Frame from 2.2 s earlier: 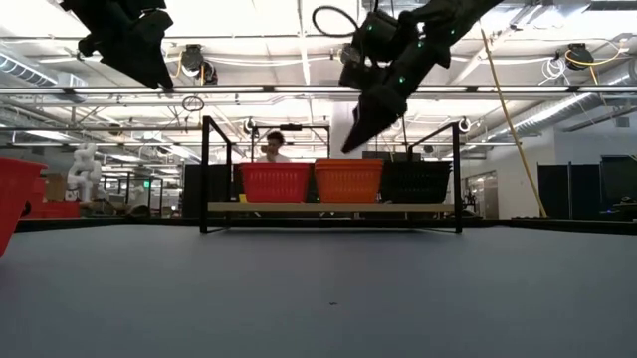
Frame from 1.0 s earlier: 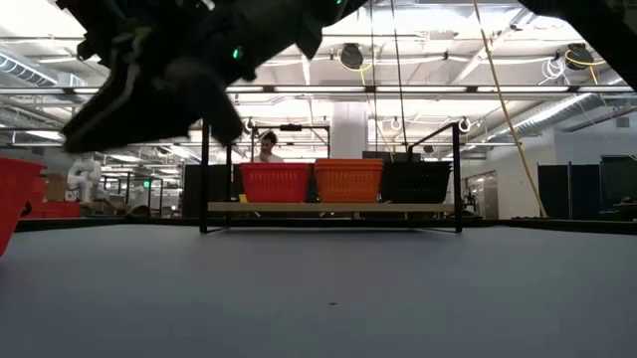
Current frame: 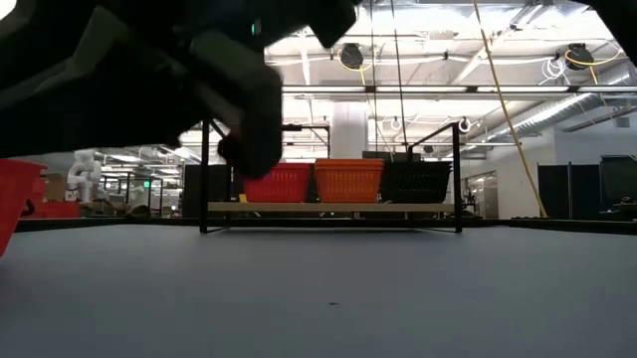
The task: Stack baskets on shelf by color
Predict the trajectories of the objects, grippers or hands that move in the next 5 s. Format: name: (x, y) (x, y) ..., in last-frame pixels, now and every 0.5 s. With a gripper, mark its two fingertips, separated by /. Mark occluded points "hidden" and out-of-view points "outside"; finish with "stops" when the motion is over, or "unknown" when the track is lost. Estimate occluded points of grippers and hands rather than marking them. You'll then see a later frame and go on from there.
robot's left gripper: (165, 104)/(181, 97) (172, 99)/(187, 90) (172, 100)/(186, 91) (172, 98)/(186, 89) (170, 79)/(183, 69) (182, 71)/(196, 62) (188, 66)/(201, 58) (189, 70)/(203, 62) stops
robot's right gripper: outside outside outside outside (17, 163)/(13, 144) outside outside (15, 186)/(5, 154) outside outside (45, 277)/(44, 274)

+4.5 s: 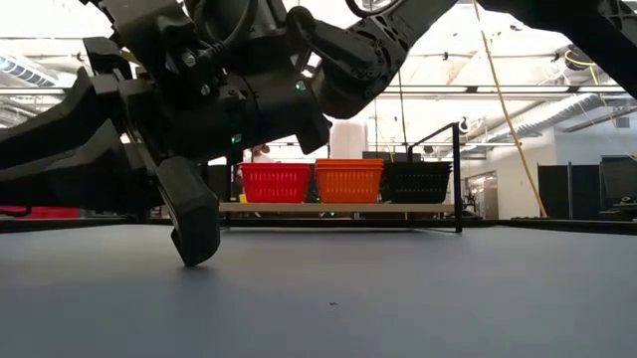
red plastic basket: hidden hidden (133, 136) (262, 62) (301, 46) (310, 94) (320, 142) (292, 155) stops
robot's left gripper: (189, 70)/(202, 63) (187, 71)/(200, 63) (187, 70)/(199, 63) (188, 69)/(200, 61) (192, 64)/(205, 56) (196, 58)/(207, 51) (188, 64)/(199, 58) (187, 65)/(198, 59) (186, 66)/(196, 60) (188, 64)/(199, 57) (196, 56)/(208, 49)
robot's right gripper: outside (45, 277)/(44, 274) (262, 124)/(262, 124) (348, 46)/(348, 46) (357, 31)/(357, 31) (323, 53)/(323, 53) (309, 109)/(309, 109) (281, 113)/(281, 113) (291, 82)/(292, 79) (329, 91)/(337, 89) (319, 99)/(327, 99)

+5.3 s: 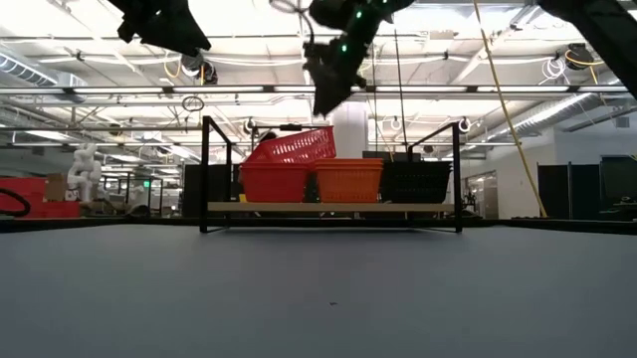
red plastic basket: (292, 155) (292, 155) (298, 145) (284, 129) (278, 130) (278, 148) (277, 167) (277, 176) stops
robot's left gripper: (199, 54)/(210, 48) (197, 60)/(208, 56) (196, 61)/(208, 57) (196, 61)/(208, 57) (196, 61)/(208, 57) (196, 61)/(208, 57) (196, 61)/(208, 57) (234, 70)/(243, 65) (240, 29)/(245, 17) (199, 66)/(203, 56) (174, 104)/(181, 94)
robot's right gripper: (316, 113)/(324, 113) (324, 134)/(333, 133) (324, 156)/(329, 156) (286, 102)/(286, 102) (278, 116)/(278, 116) (279, 131)/(279, 131) (285, 147)/(289, 143) (322, 85)/(324, 89) (447, 10)/(443, 17) (499, 33)/(498, 33) (494, 62)/(494, 62)

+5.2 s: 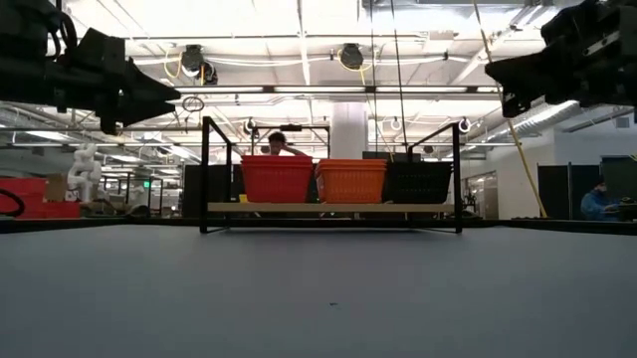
robot's left gripper: (175, 107)/(180, 95) (172, 103)/(172, 102) (171, 112)/(171, 110) stops
robot's right gripper: (490, 74)/(490, 74) (491, 93)/(491, 93) stops

